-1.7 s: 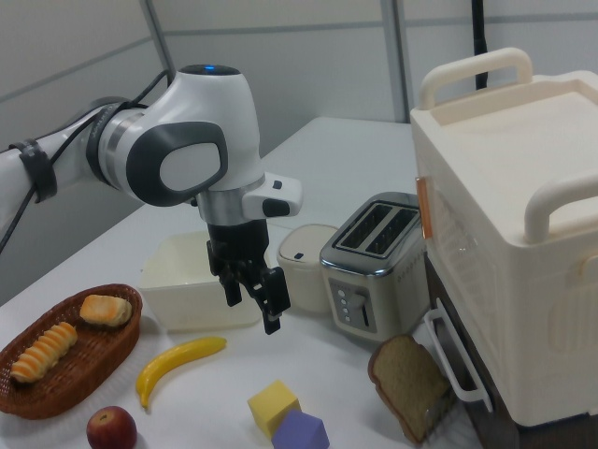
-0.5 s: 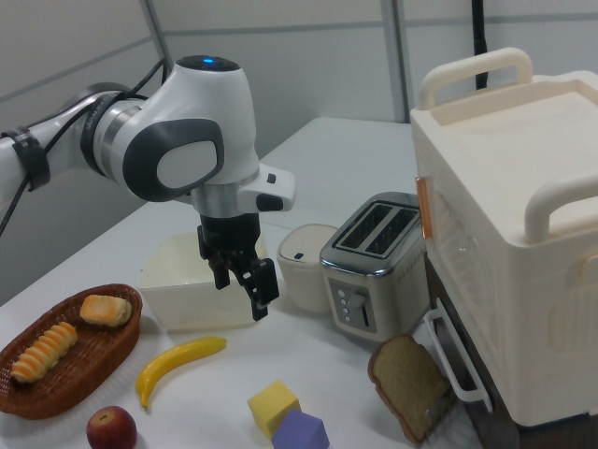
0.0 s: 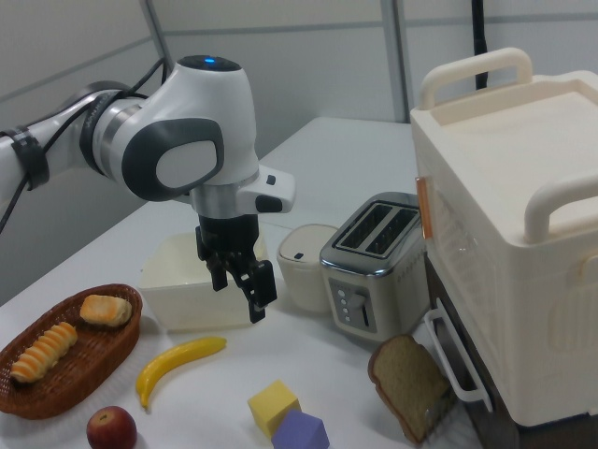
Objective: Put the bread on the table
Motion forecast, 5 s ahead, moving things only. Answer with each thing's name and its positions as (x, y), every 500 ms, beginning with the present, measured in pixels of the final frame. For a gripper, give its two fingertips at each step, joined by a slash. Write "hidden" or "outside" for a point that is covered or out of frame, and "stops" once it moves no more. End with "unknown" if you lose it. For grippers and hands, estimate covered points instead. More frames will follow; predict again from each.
gripper: (256, 318)/(223, 289) (253, 315)/(220, 286) (247, 319)/(213, 291) (236, 323)/(202, 296) (231, 328)/(197, 301) (219, 327)/(185, 301) (132, 301)/(95, 288) (61, 322)/(29, 314) (44, 356)/(18, 347) (50, 361)/(34, 354) (72, 333)/(72, 333)

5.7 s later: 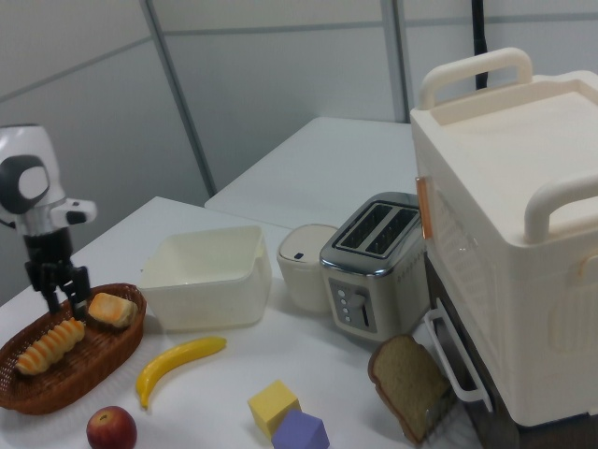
long ridged bread: (50, 347) (50, 347) (56, 343) (61, 339) stops
gripper: (79, 319)/(55, 313) (62, 352)/(43, 339) (66, 356)/(51, 344) (79, 331)/(79, 330) (85, 305)/(84, 304) (157, 320)/(148, 314) (197, 324)/(170, 303) (159, 308)/(130, 292) (73, 315)/(52, 300) (66, 345)/(47, 330) (53, 359)/(40, 347)

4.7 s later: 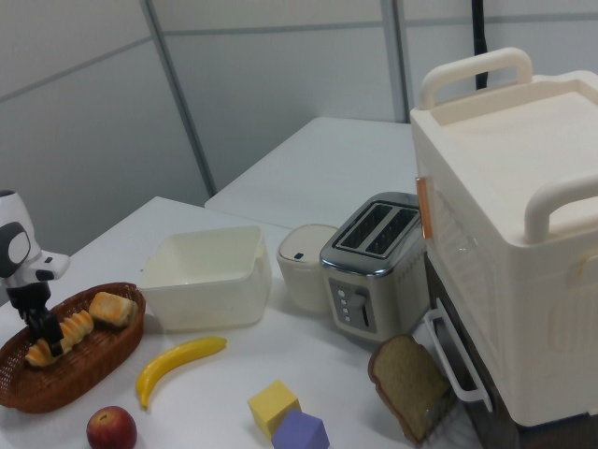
long ridged bread: (60, 339) (63, 335) (66, 332) (67, 331) (67, 331) (67, 330) (64, 327) stops
gripper: (57, 354)/(40, 339) (50, 354)/(43, 348) (64, 337)/(64, 337) (76, 327)/(66, 322) (68, 333)/(53, 314) (81, 345)/(69, 324) (74, 346)/(65, 332) (68, 335)/(68, 335) (68, 316)/(68, 316) (74, 313)/(66, 301) (65, 326)/(50, 304)

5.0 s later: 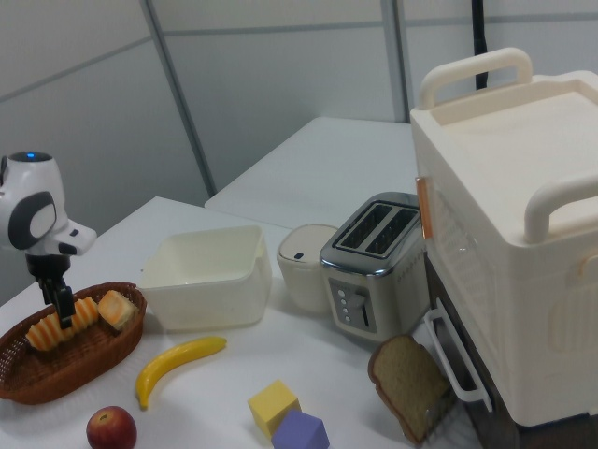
long ridged bread: (62, 324) (61, 323) (61, 322) (61, 322) (61, 322) (62, 323) (62, 323) (89, 337) (127, 357) (164, 376) (173, 380)
small square bread roll: (117, 310) (116, 309) (116, 308) (115, 307) (115, 307) (115, 307) (116, 308) (108, 314) (97, 321) (86, 329) (83, 331)
gripper: (66, 327)/(51, 305) (76, 337)/(64, 313) (75, 333)/(63, 308) (75, 330)/(63, 306) (73, 329)/(60, 304) (72, 333)/(60, 312) (68, 327)/(65, 321) (73, 299)/(72, 296) (102, 296)/(99, 293) (173, 313)/(149, 302) (236, 325)/(199, 307)

